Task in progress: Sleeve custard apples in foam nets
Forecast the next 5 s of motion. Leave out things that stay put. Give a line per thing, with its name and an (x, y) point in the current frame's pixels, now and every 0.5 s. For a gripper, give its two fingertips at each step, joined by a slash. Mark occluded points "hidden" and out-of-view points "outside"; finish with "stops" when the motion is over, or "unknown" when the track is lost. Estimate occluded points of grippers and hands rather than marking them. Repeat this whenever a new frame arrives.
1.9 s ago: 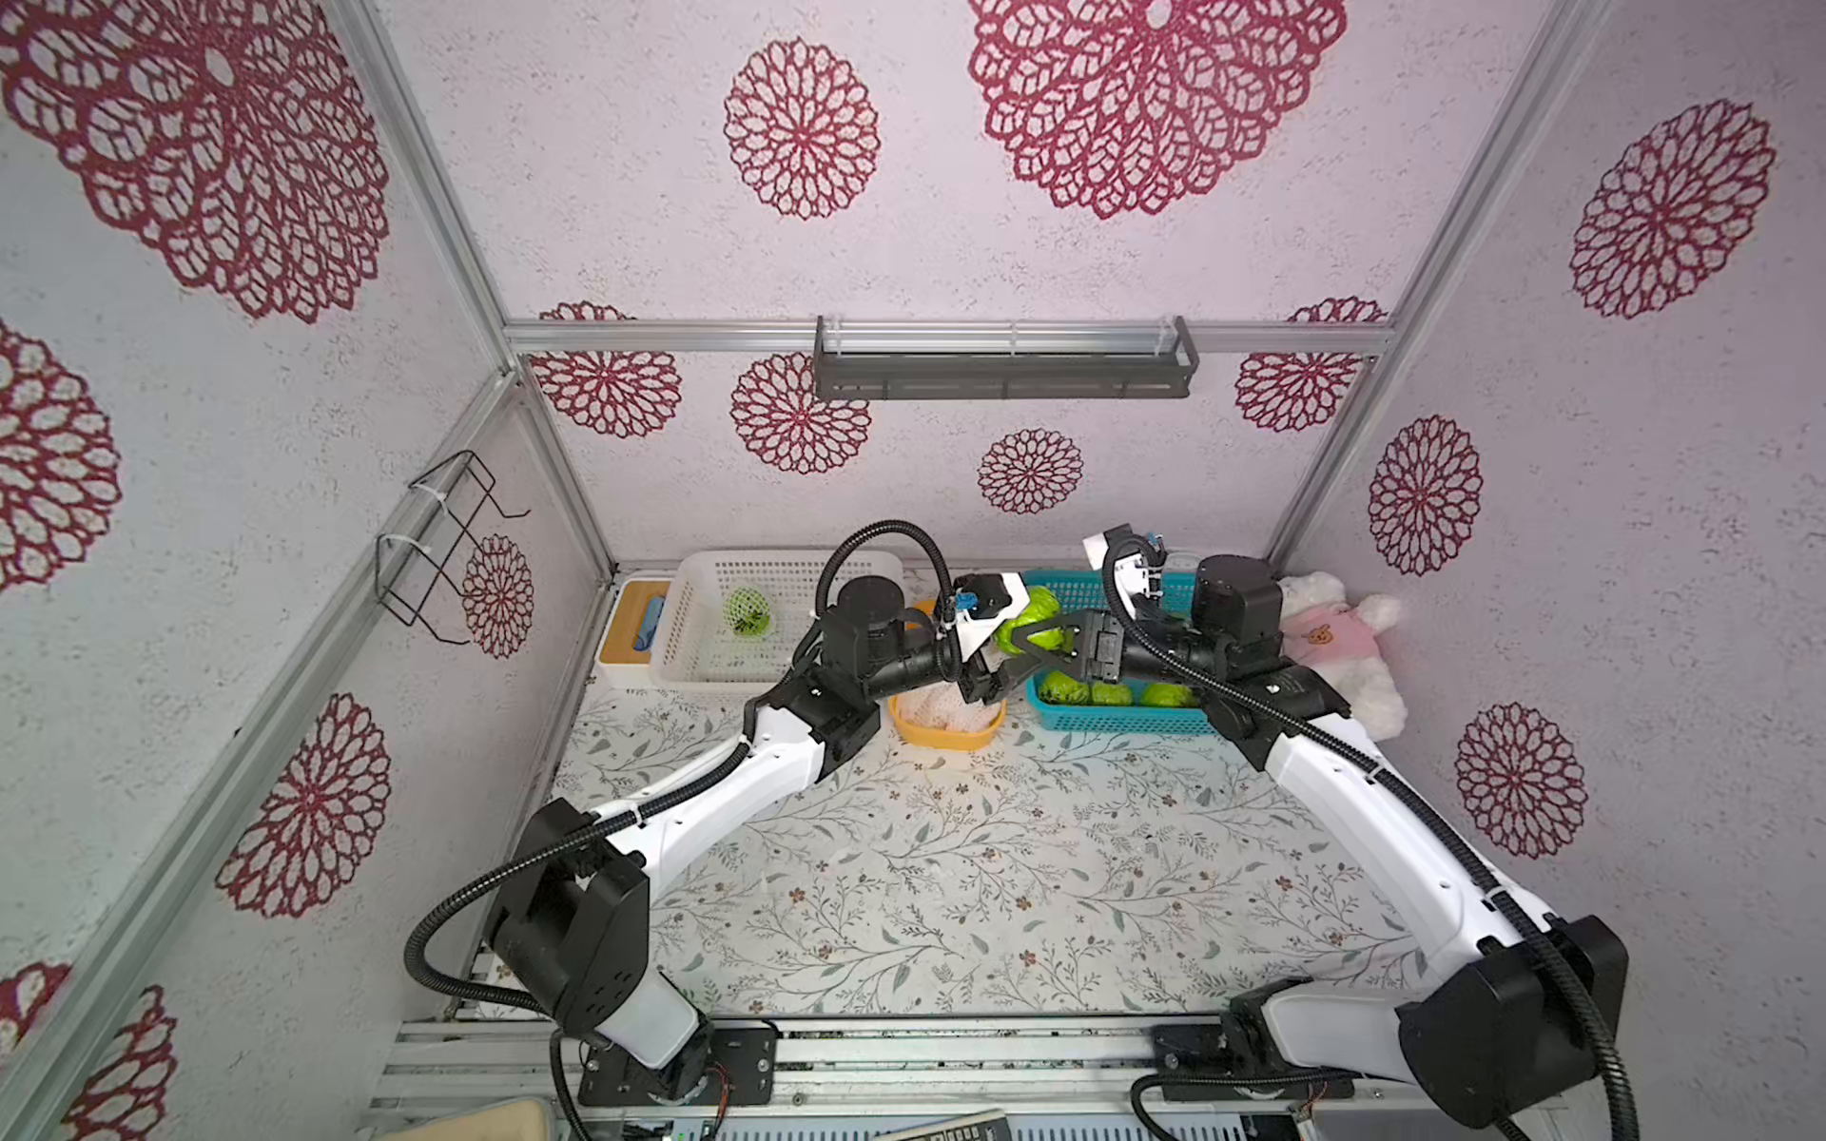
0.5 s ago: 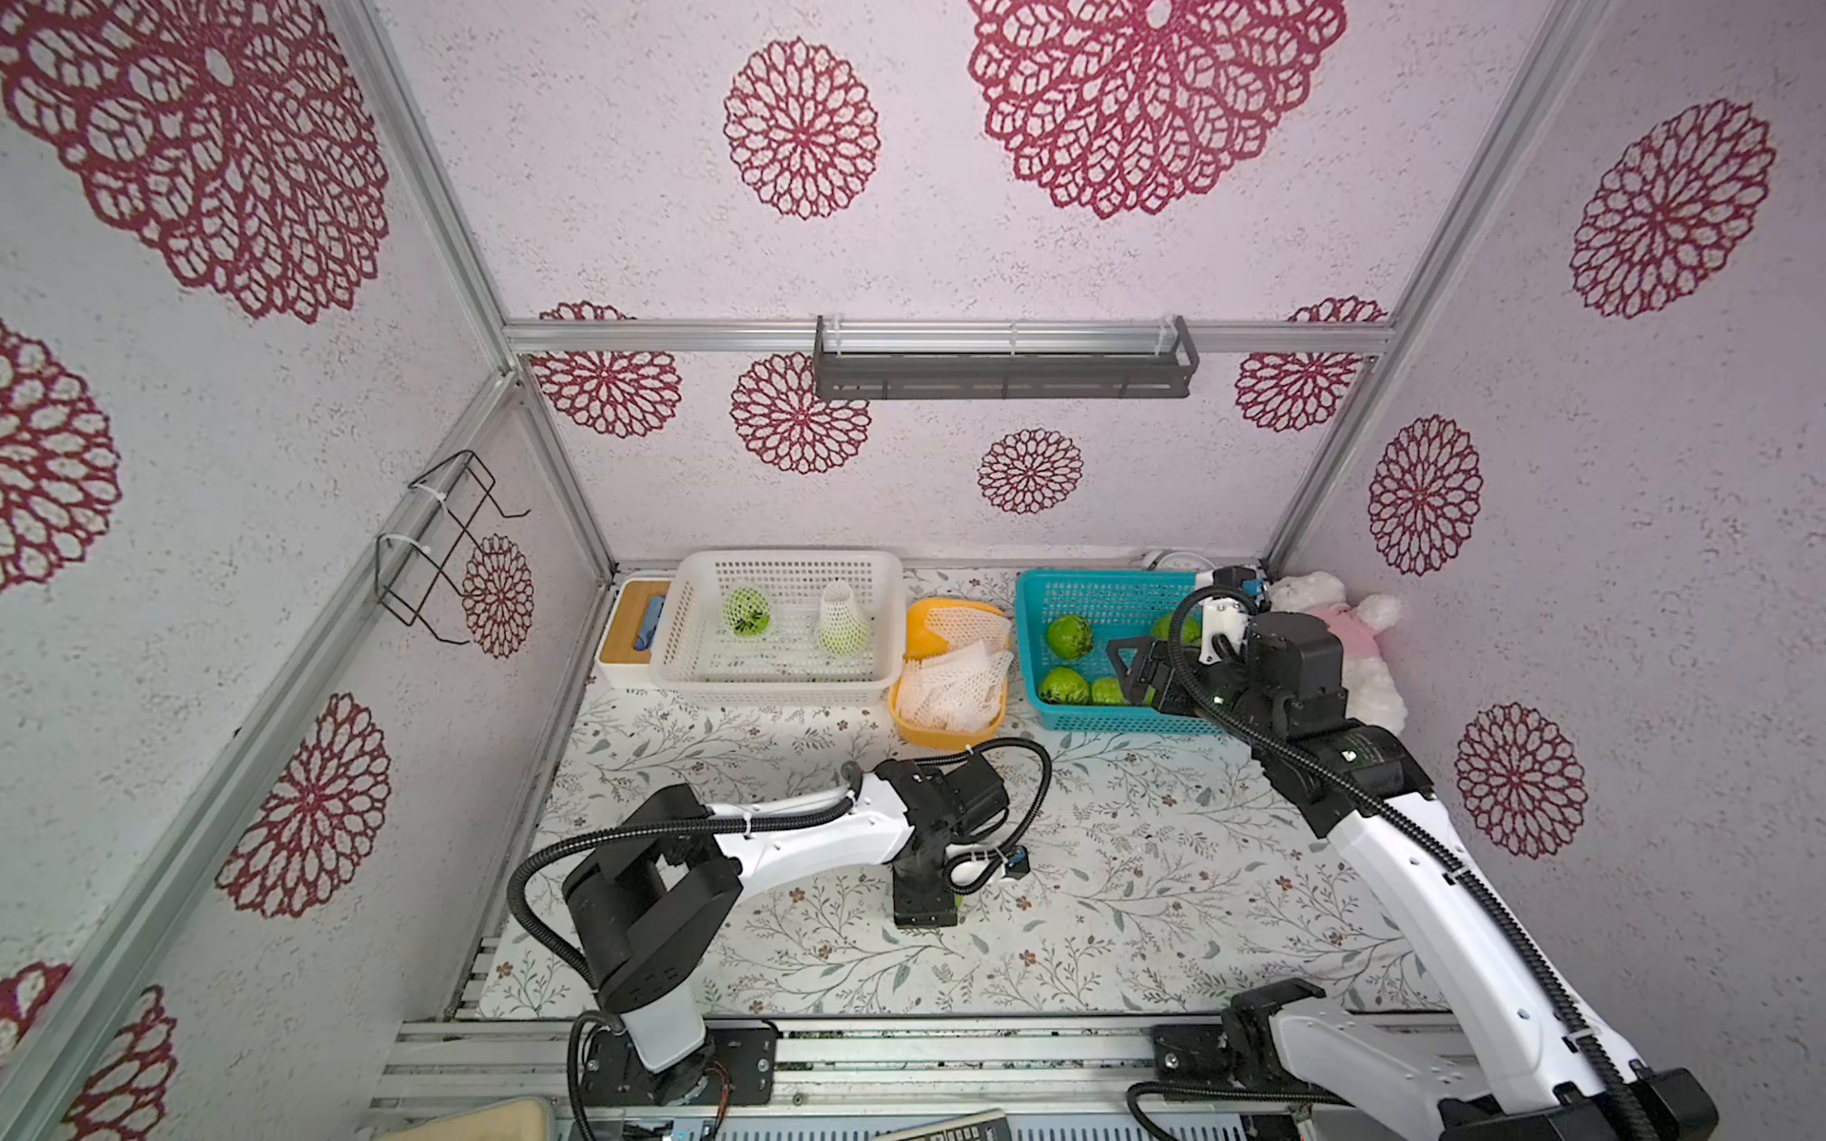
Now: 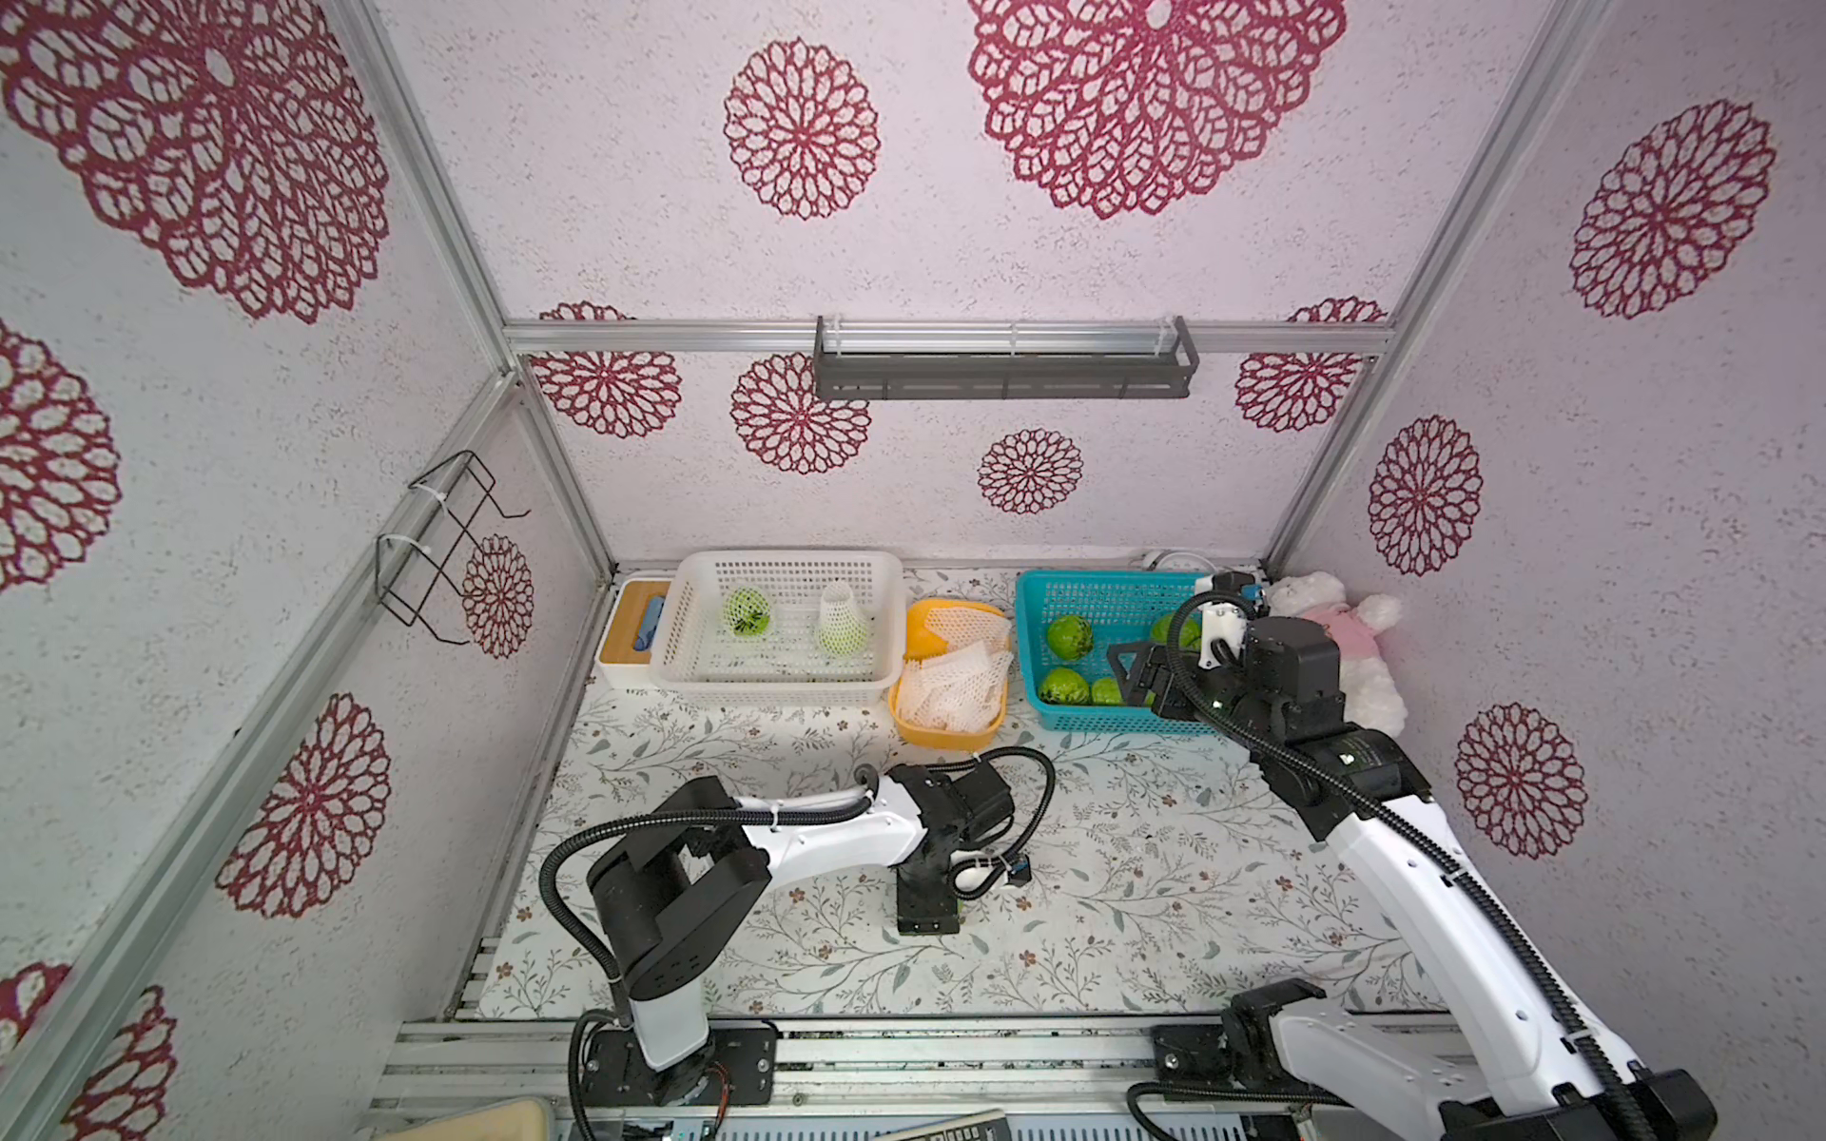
white foam net: (956, 687) (956, 687) (956, 687) (956, 687) (956, 687) (956, 687) (954, 686) (956, 709) (961, 749) (968, 796) (972, 800)
robot's left gripper: (931, 876)/(933, 936) (934, 872)/(936, 939) (934, 783)/(947, 868) (758, 587)/(839, 619) (715, 649)/(788, 644) (718, 649)/(789, 644) (720, 650)/(791, 644) (736, 651)/(804, 648) (851, 685)/(910, 723) (910, 749)/(945, 788) (954, 790)/(970, 806)
robot's right gripper: (1112, 651)/(1174, 660) (1113, 650)/(1180, 659) (1112, 622)/(1180, 628) (1019, 635)/(1073, 637) (958, 653)/(1002, 670) (953, 641)/(992, 662) (954, 637)/(976, 649) (963, 626)/(965, 626) (979, 640)/(980, 640) (992, 783)/(993, 782) (991, 781)/(992, 780)

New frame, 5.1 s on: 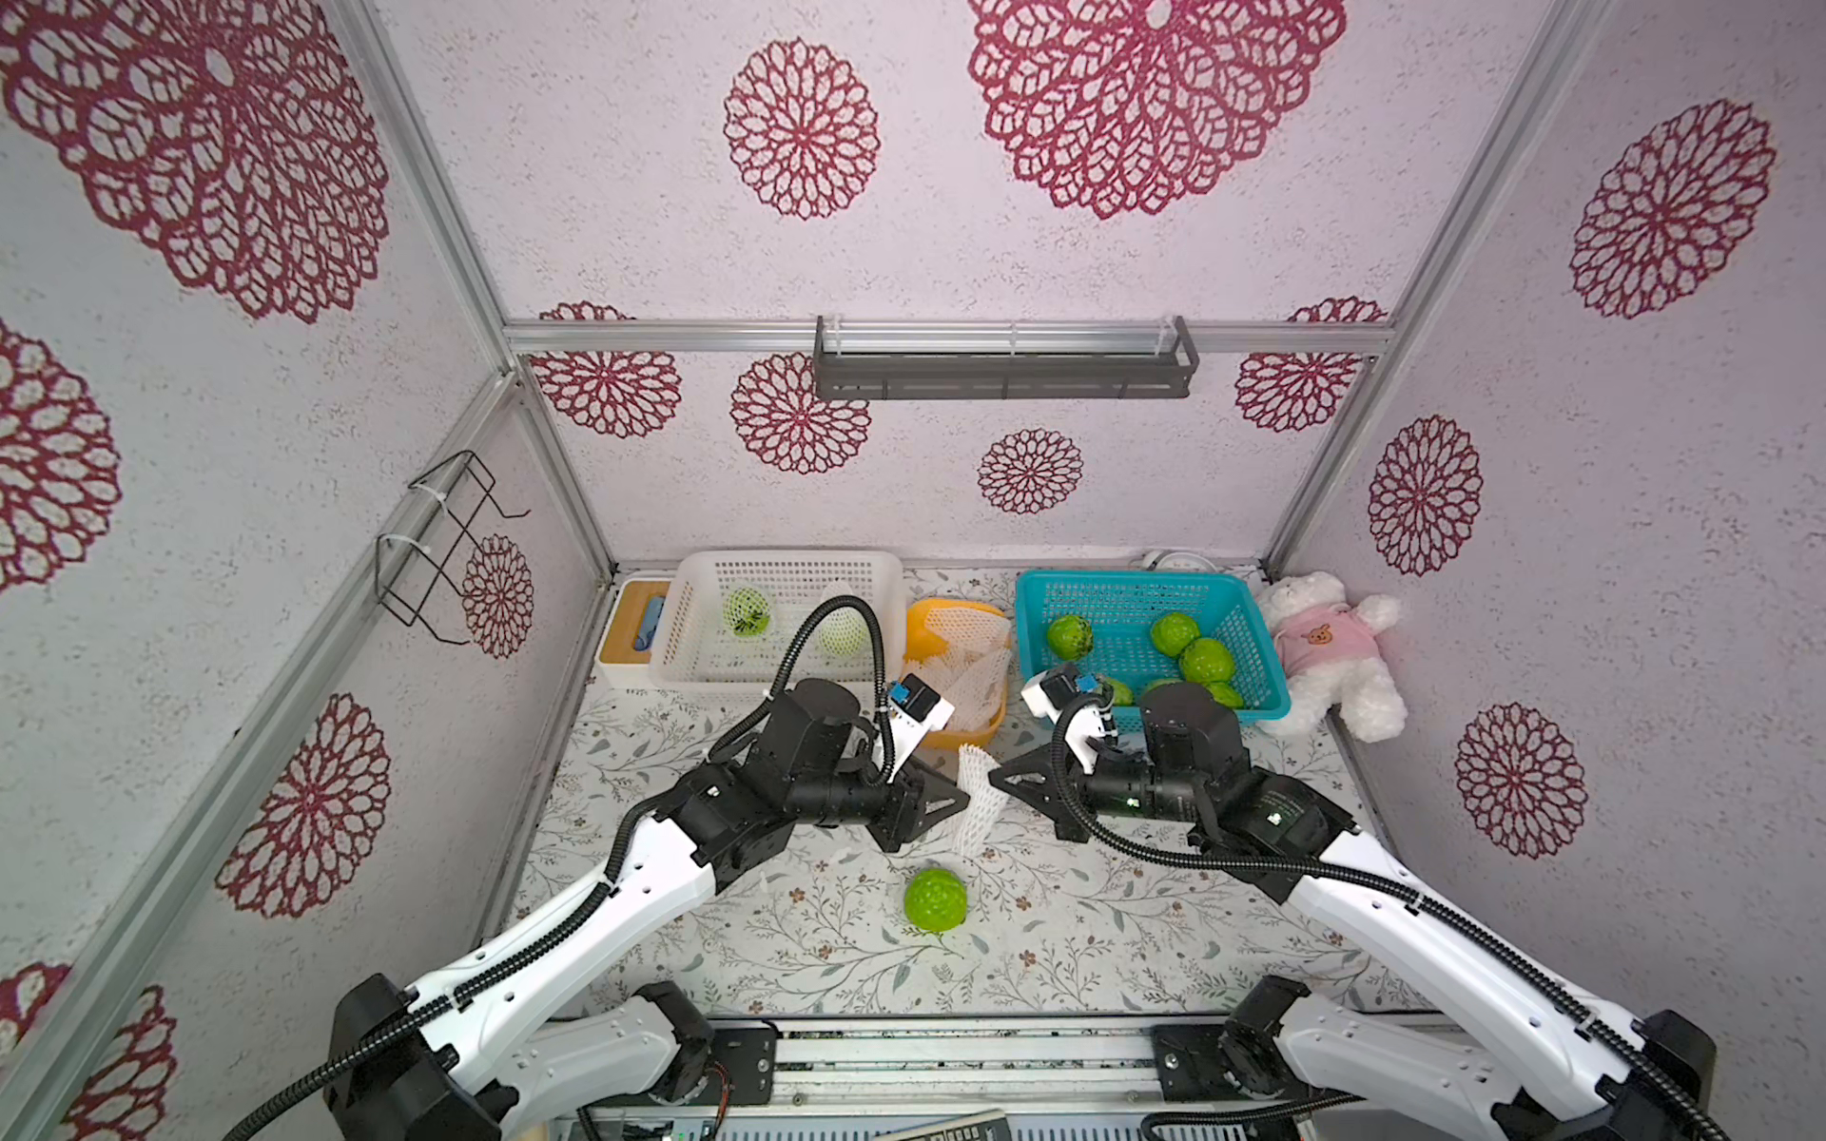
white foam net: (973, 799) (973, 782) (968, 771) (956, 763) (936, 759) (941, 779) (936, 790) (936, 796) (931, 807) (941, 822) (939, 839)
robot's left gripper: (957, 792)/(969, 804) (955, 775)/(956, 776) (945, 765)/(946, 766) (930, 754)/(932, 755) (913, 766)/(915, 766) (923, 799)/(925, 800) (922, 810)/(924, 811) (921, 807)/(923, 807) (910, 817)/(912, 818) (932, 845)/(933, 846) (923, 858)/(925, 859)
robot's right gripper: (990, 778)/(991, 776) (990, 770)/(993, 765) (985, 777)/(1011, 746) (985, 784)/(1009, 755) (990, 786)/(1009, 761) (964, 797)/(976, 783) (954, 799)/(962, 789) (944, 821)/(959, 803) (954, 810)/(974, 793) (963, 827)/(983, 811) (960, 844)/(978, 829)

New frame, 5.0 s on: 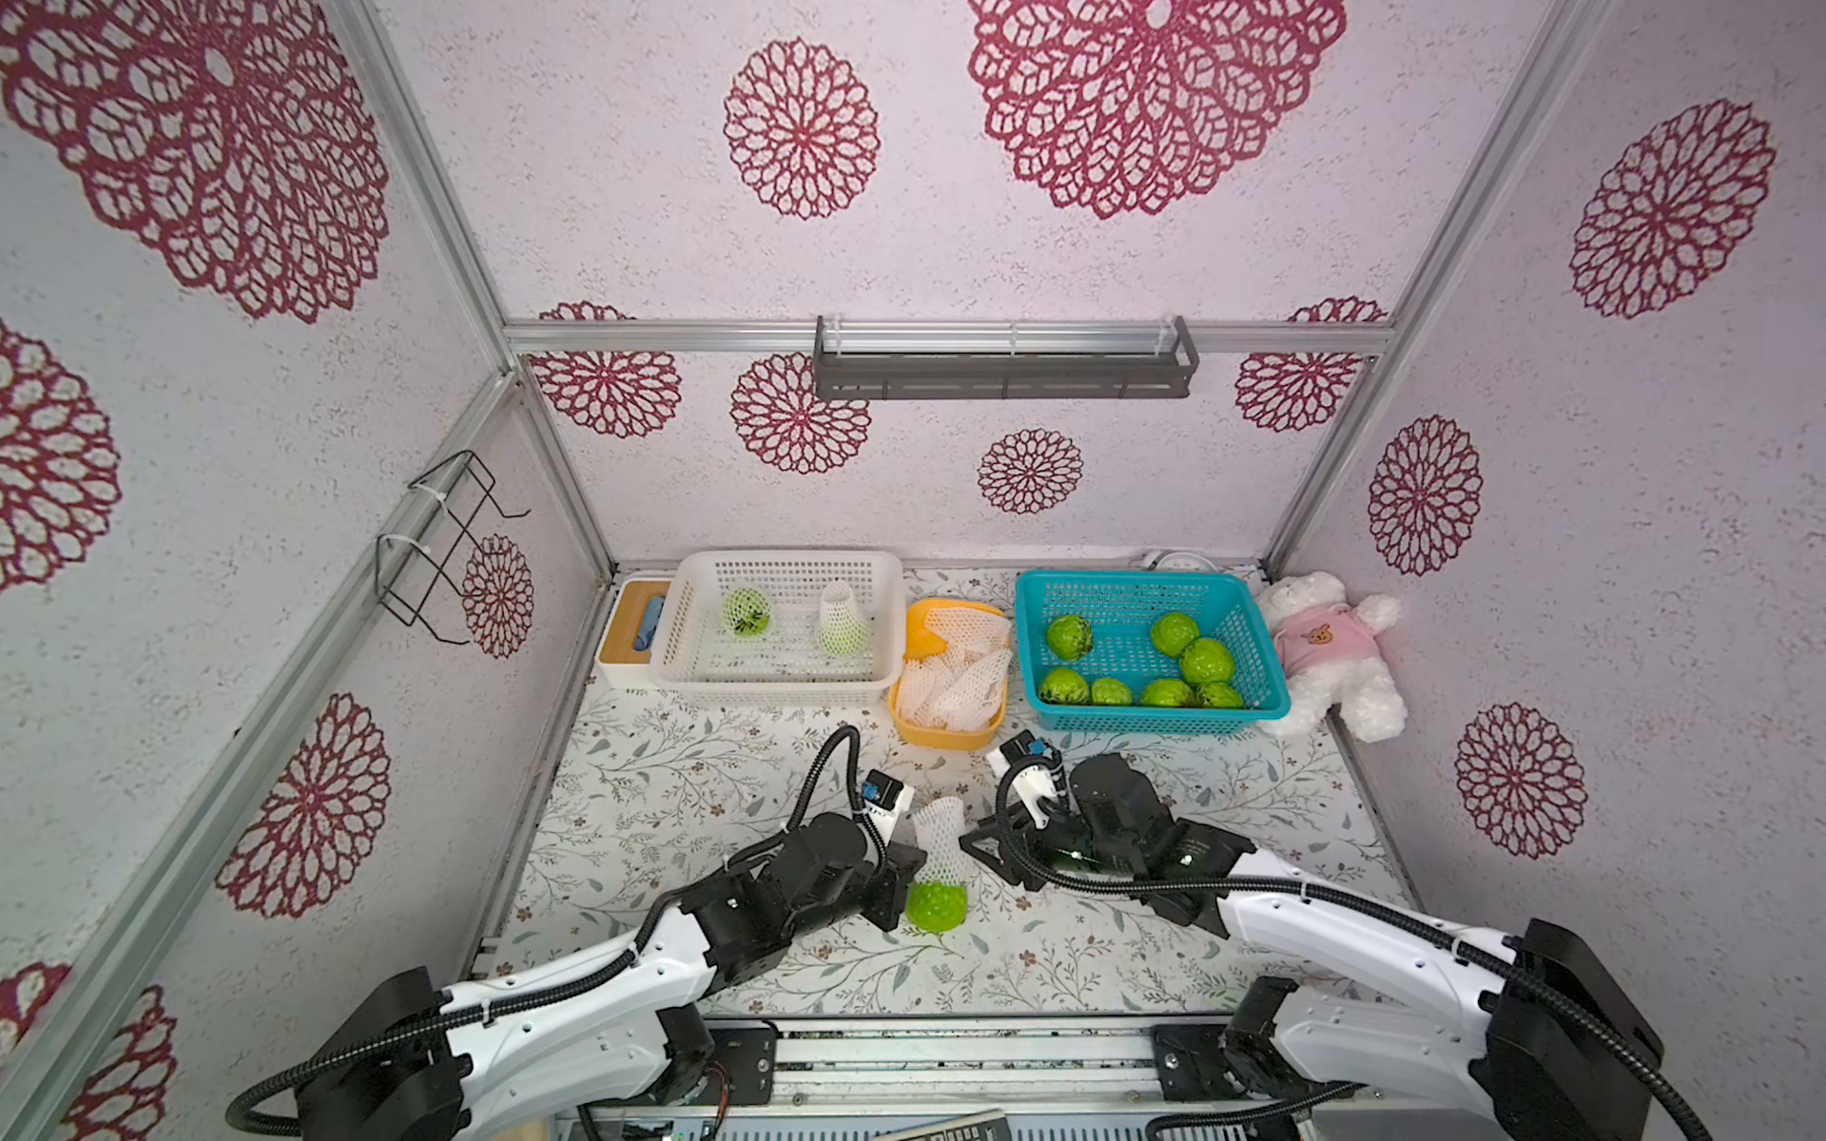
white foam net: (939, 839) (937, 847) (934, 856) (935, 868) (931, 888) (930, 895) (932, 896) stops
robot's left gripper: (923, 858)/(925, 859) (921, 865)/(923, 866) (917, 871)/(918, 872) (920, 883)/(921, 884) (911, 902)/(912, 903) (906, 905)/(908, 906) (905, 905)/(907, 906) (905, 907)/(907, 908) (920, 911)/(926, 915) (907, 898)/(948, 923) (903, 893)/(947, 918)
robot's right gripper: (960, 844)/(978, 829) (953, 866)/(972, 848) (944, 886)/(963, 866) (942, 885)/(964, 862) (973, 859)/(997, 840) (955, 877)/(984, 859) (937, 877)/(951, 869) (952, 865)/(953, 864) (967, 867)/(969, 866) (976, 874)/(977, 873) (978, 879)/(979, 879)

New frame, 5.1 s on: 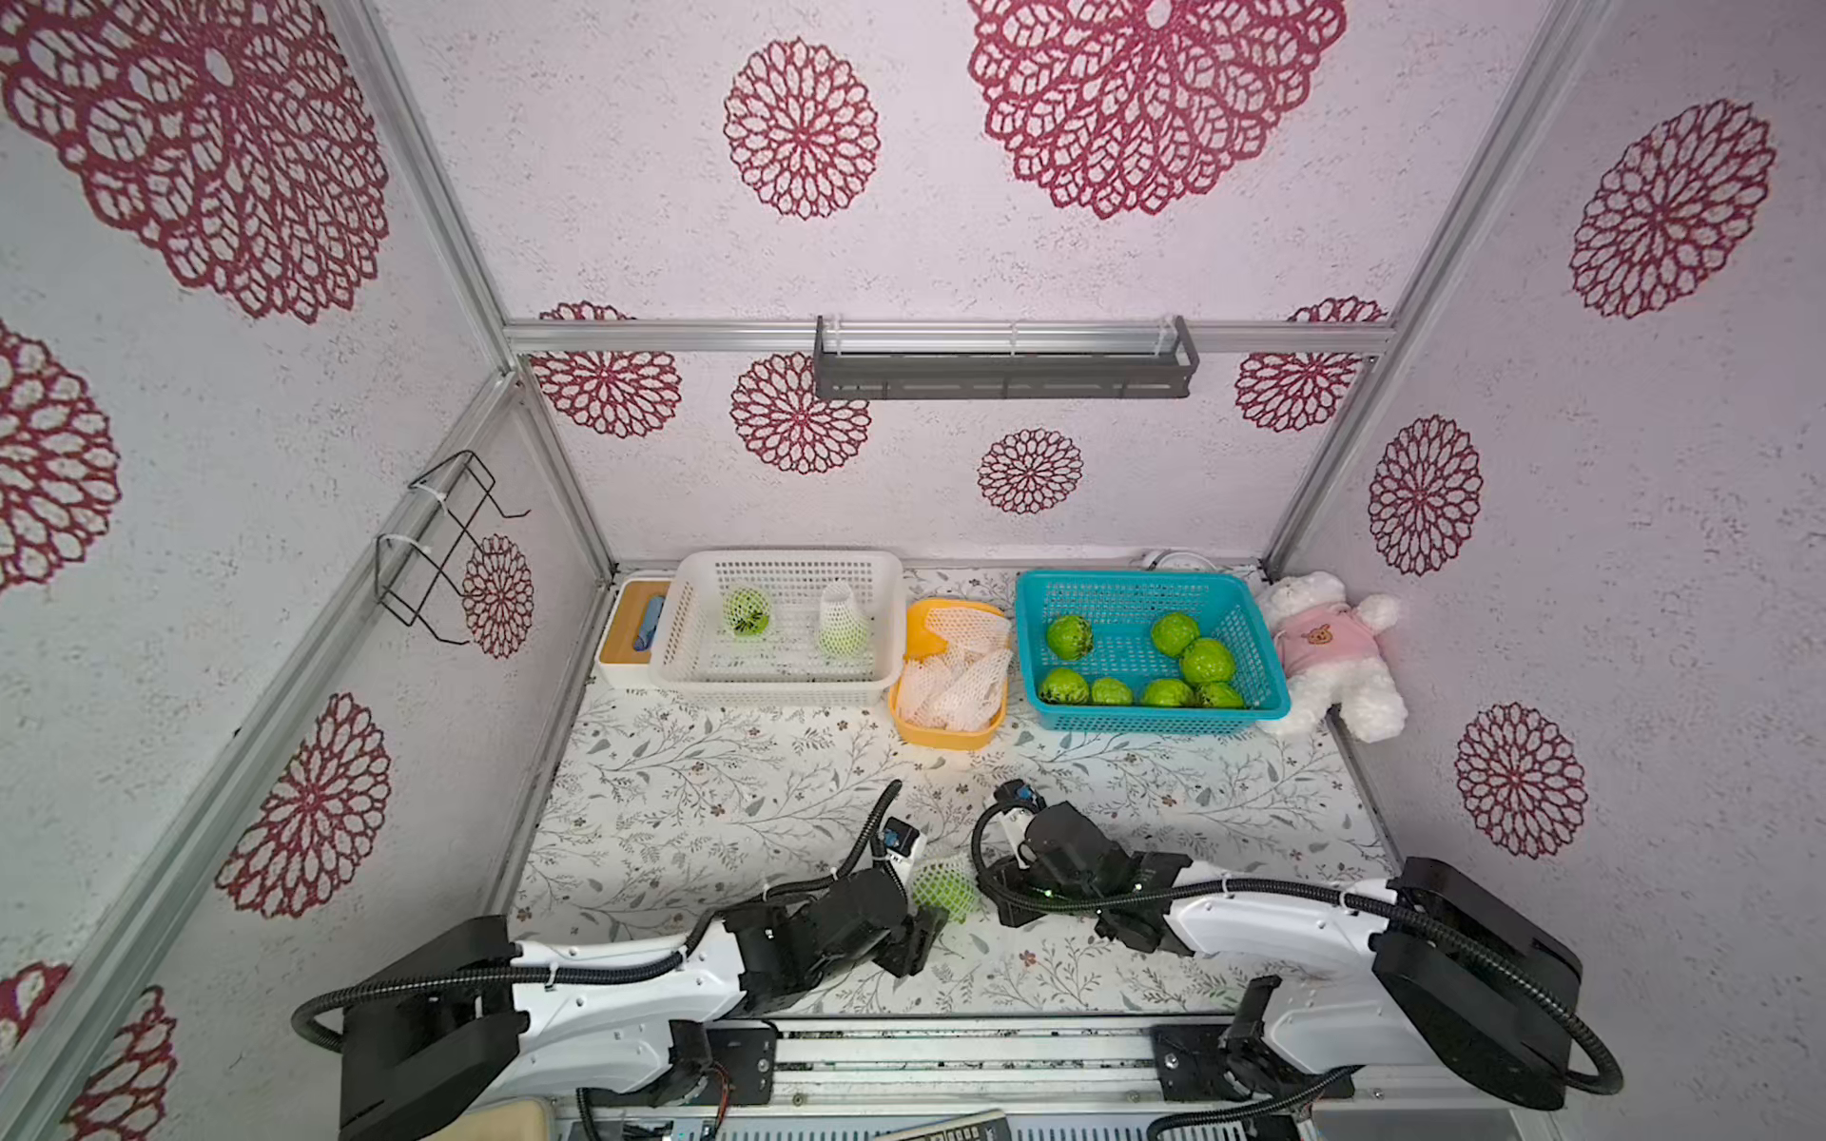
green custard apple: (947, 890) (956, 884) (953, 884) (949, 886) (944, 887) (952, 887) (962, 884) (967, 883) (983, 885) (991, 893) (992, 903)
white foam net: (944, 887) (953, 879) (948, 876) (946, 878) (944, 881) (946, 881) (953, 879) (955, 875) (974, 872) (984, 882) (984, 891)
robot's left gripper: (903, 895)/(946, 919) (915, 894)/(949, 913) (895, 876)/(958, 910) (850, 854)/(918, 885) (823, 843)/(893, 873) (814, 841)/(886, 867) stops
robot's right gripper: (978, 883)/(983, 881) (990, 878)/(1018, 869) (989, 857)/(1028, 827) (954, 877)/(984, 819) (942, 894)/(969, 826) (929, 878)/(940, 848) (928, 886)/(939, 857) (926, 894)/(942, 854) (941, 881)/(964, 842) (955, 903)/(982, 856) (965, 922)/(997, 870)

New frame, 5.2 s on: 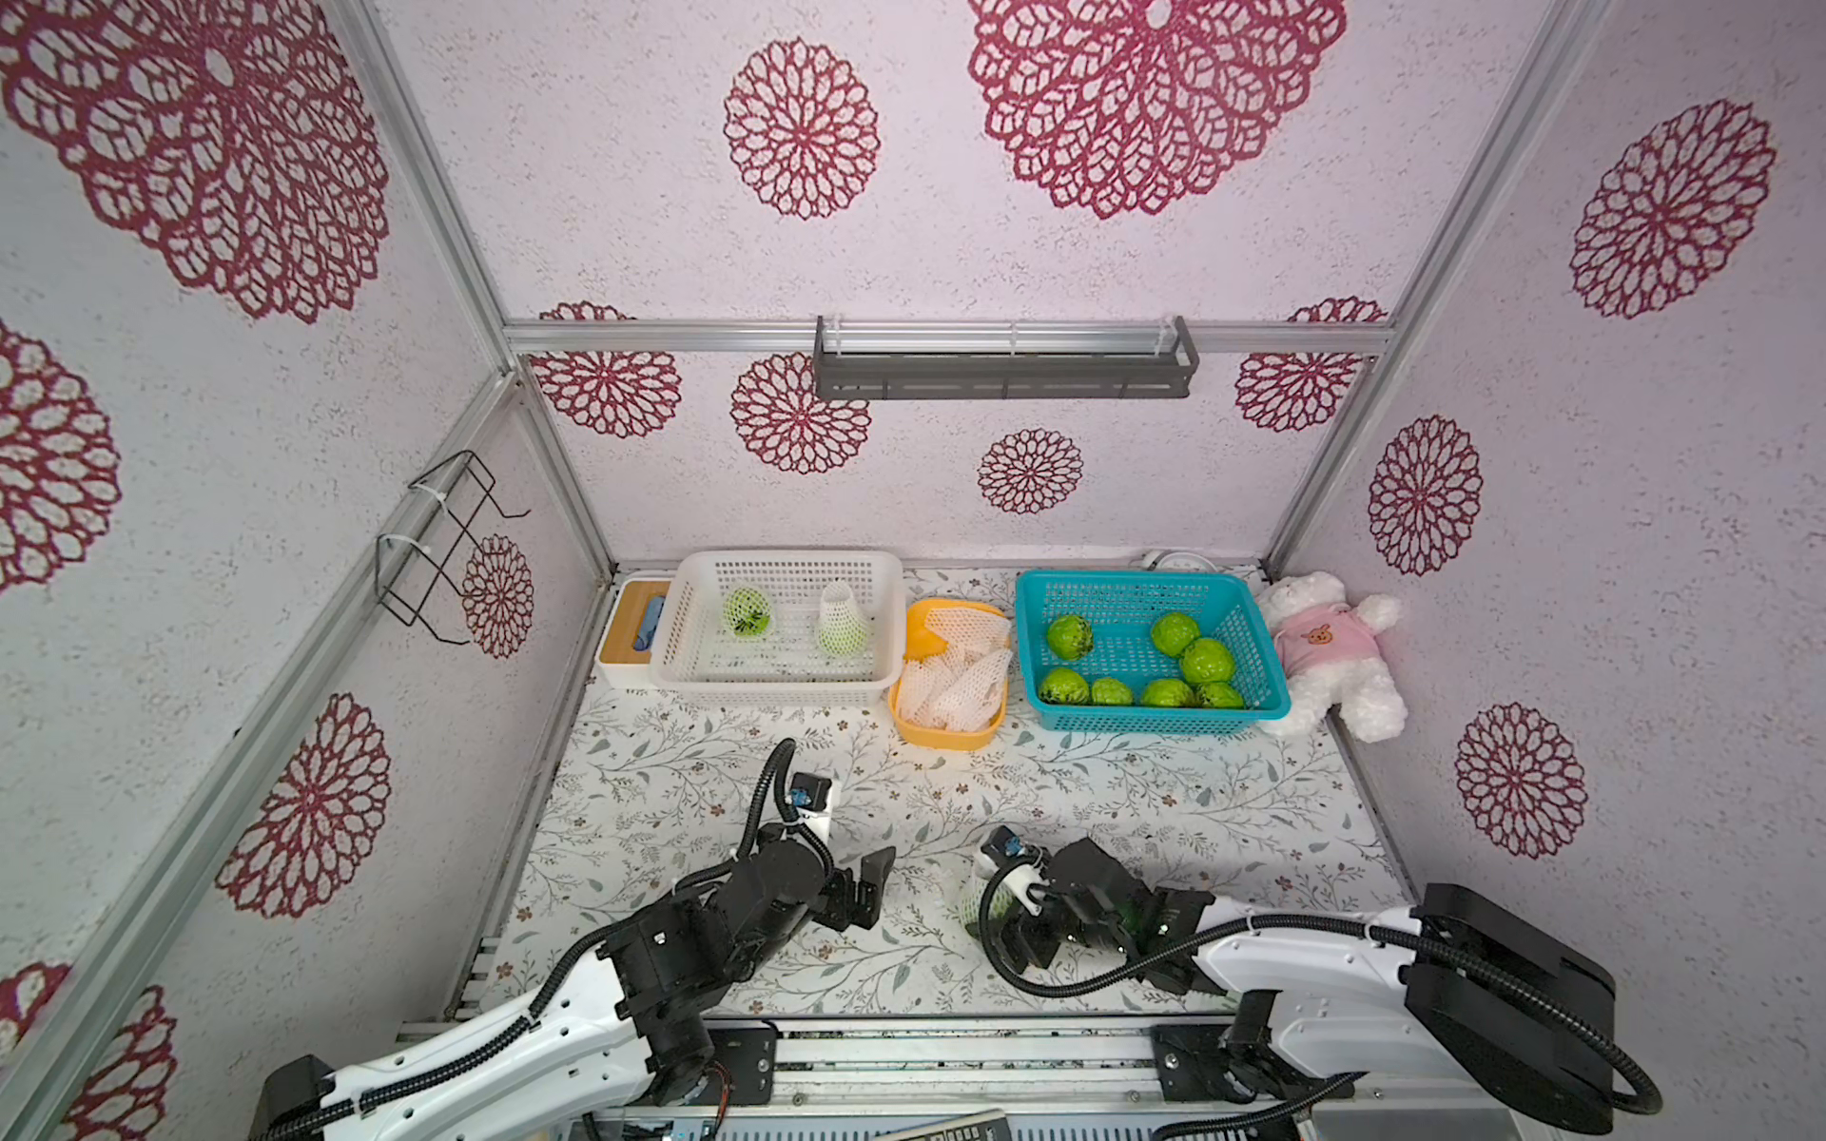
green custard apple: (993, 907) (1000, 908) (1000, 903) (1014, 901) (1030, 905) (1028, 908) (1010, 905) (968, 845) (946, 853) stops
white foam net: (984, 896) (996, 901) (999, 899) (1014, 899) (1030, 903) (1027, 905) (1008, 900) (968, 842) (946, 850) stops
robot's left gripper: (821, 830)/(893, 853) (828, 829)/(899, 854) (829, 824)/(900, 849) (835, 816)/(906, 842) (839, 810)/(910, 838) (841, 806)/(913, 834) (839, 802)/(911, 830) (805, 764)/(878, 777) (803, 761)/(872, 768) stops
robot's right gripper: (970, 931)/(1003, 878) (981, 942)/(1019, 888) (978, 931)/(1017, 874) (971, 902)/(1006, 855) (988, 914)/(1020, 876) (988, 949)/(1030, 897) (989, 952)/(1022, 909) (938, 860)/(969, 816) (907, 876)/(939, 822) (900, 883)/(934, 818) (892, 855)/(922, 801)

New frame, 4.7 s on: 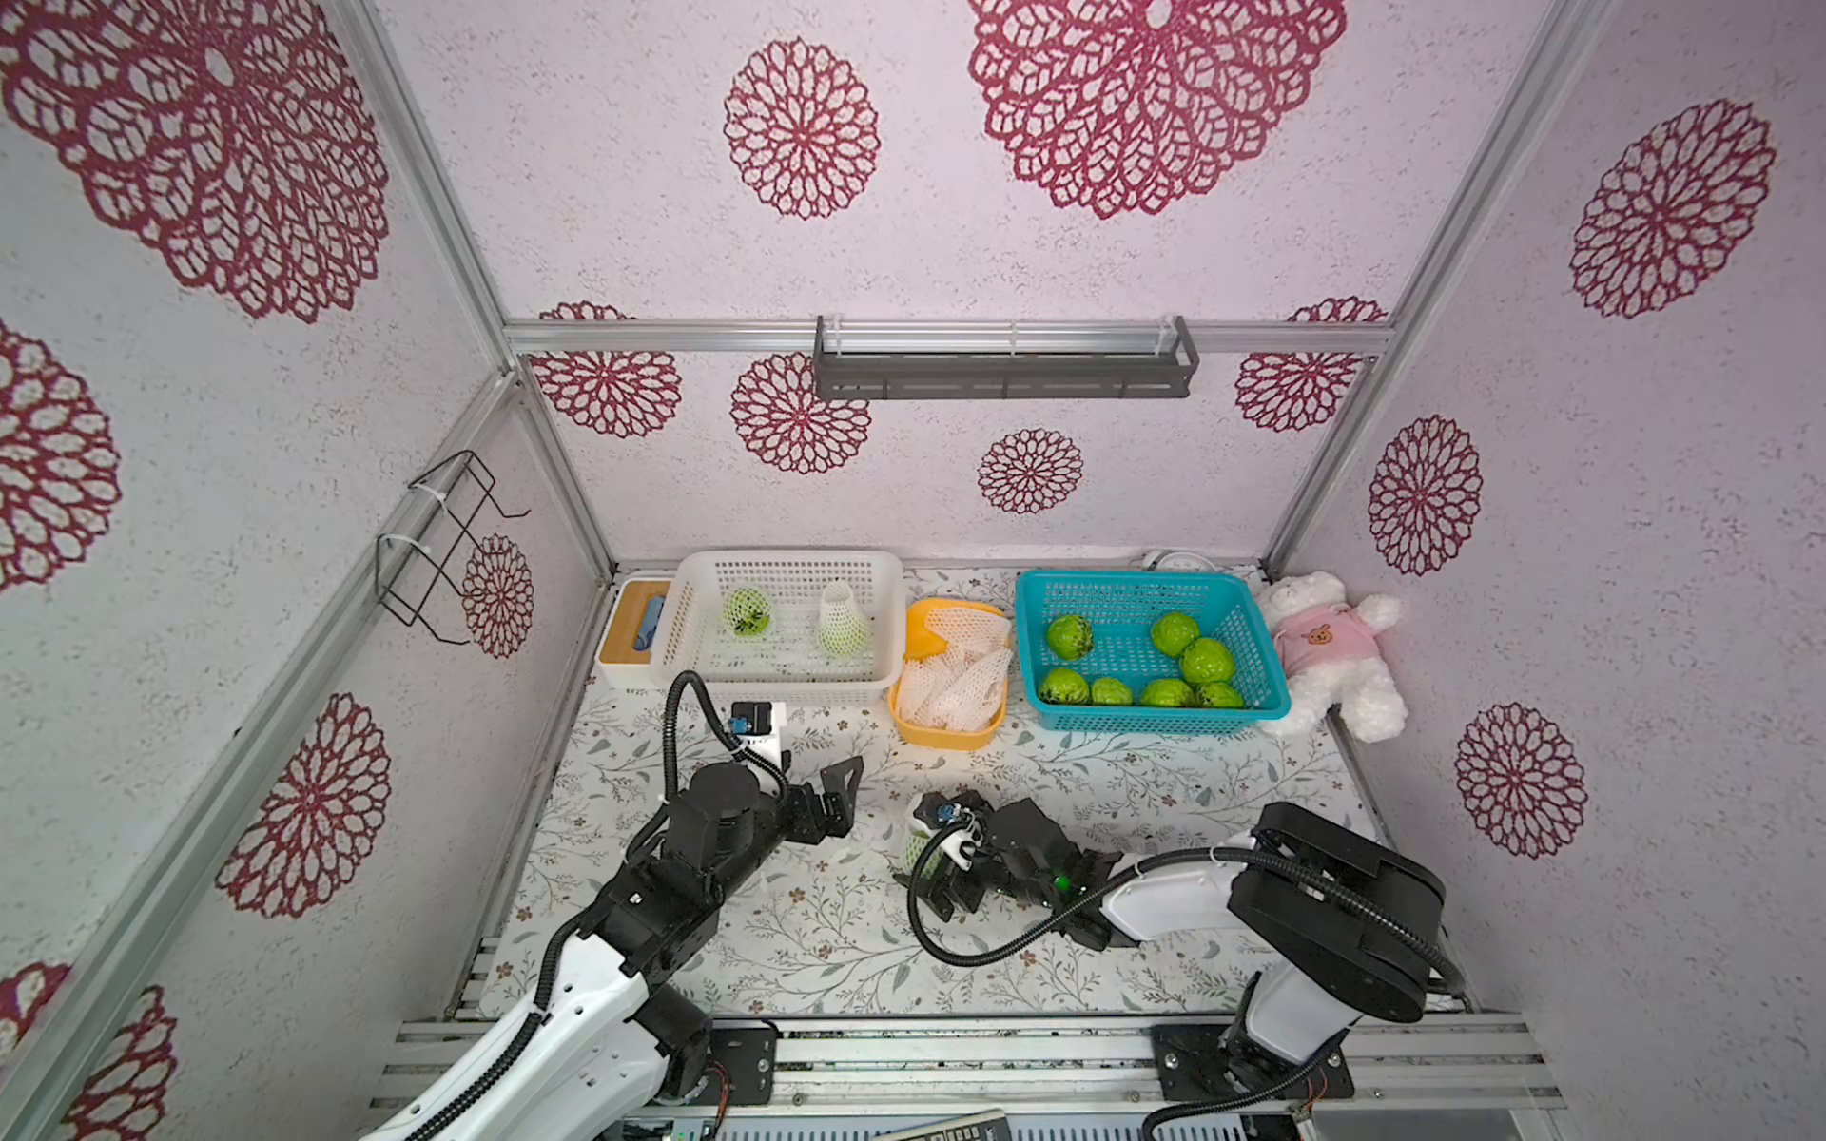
green custard apple: (941, 853) (947, 853) (951, 857) (958, 860) (964, 862) (965, 839) (971, 764) (985, 740) (999, 717) stops
white foam net: (941, 850) (947, 850) (951, 854) (958, 857) (964, 859) (963, 837) (971, 764) (983, 739) (996, 714) stops
robot's left gripper: (791, 757)/(860, 762) (790, 758)/(859, 763) (787, 758)/(856, 762) (783, 759)/(853, 763) (786, 750)/(857, 753) (791, 746)/(862, 748) (847, 734)/(916, 776) (924, 735)/(989, 800) (956, 702)/(1024, 768) (981, 700)/(1033, 753) (982, 705)/(1029, 753)
robot's right gripper: (897, 876)/(933, 811) (898, 858)/(925, 810) (913, 871)/(940, 824) (924, 882)/(952, 828) (935, 895)/(966, 835) (938, 883)/(965, 834) (954, 738)/(995, 705) (975, 712)/(1012, 699) stops

